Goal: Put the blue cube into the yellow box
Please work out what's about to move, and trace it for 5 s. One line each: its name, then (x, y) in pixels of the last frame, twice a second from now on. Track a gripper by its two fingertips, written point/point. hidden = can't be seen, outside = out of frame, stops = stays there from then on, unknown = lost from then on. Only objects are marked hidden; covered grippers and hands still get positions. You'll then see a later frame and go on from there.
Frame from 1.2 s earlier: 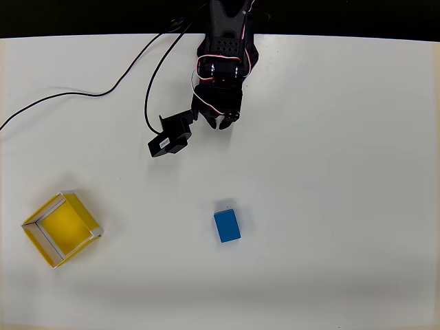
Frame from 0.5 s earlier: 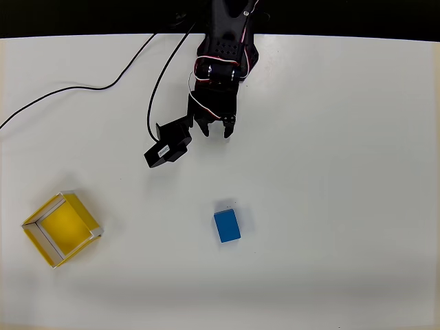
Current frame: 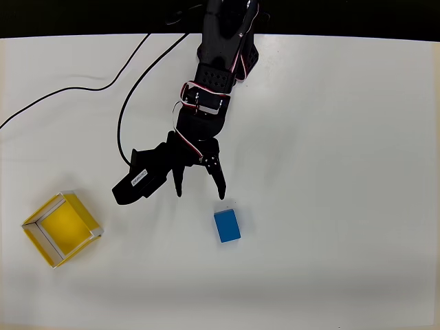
blue cube: (227, 225) (227, 225) (227, 225) (227, 225) (227, 225) (229, 225) (196, 239) (103, 229) (53, 217) (42, 216) (52, 221)
gripper: (181, 196)/(216, 202) (200, 223)/(247, 225) (203, 233)/(250, 236) (204, 227)/(249, 230) (214, 229)/(252, 230) (219, 230)/(237, 228) (193, 241)/(211, 241) (86, 235)/(104, 246) (29, 203)/(42, 218) (33, 214)/(46, 228) (41, 218)/(54, 232)

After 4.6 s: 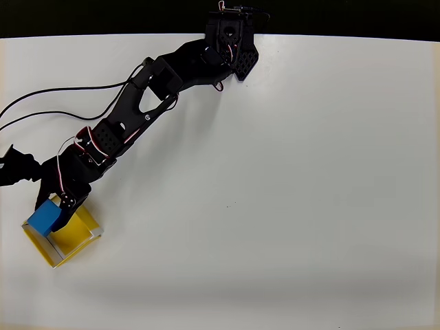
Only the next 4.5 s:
blue cube: (45, 218) (54, 222) (51, 225) stops
gripper: (35, 215)/(47, 229) (45, 219)/(57, 232) (40, 222)/(58, 241) (57, 226)/(67, 235) (160, 200)/(160, 200) (210, 157)/(210, 157) (209, 128)/(209, 128) stops

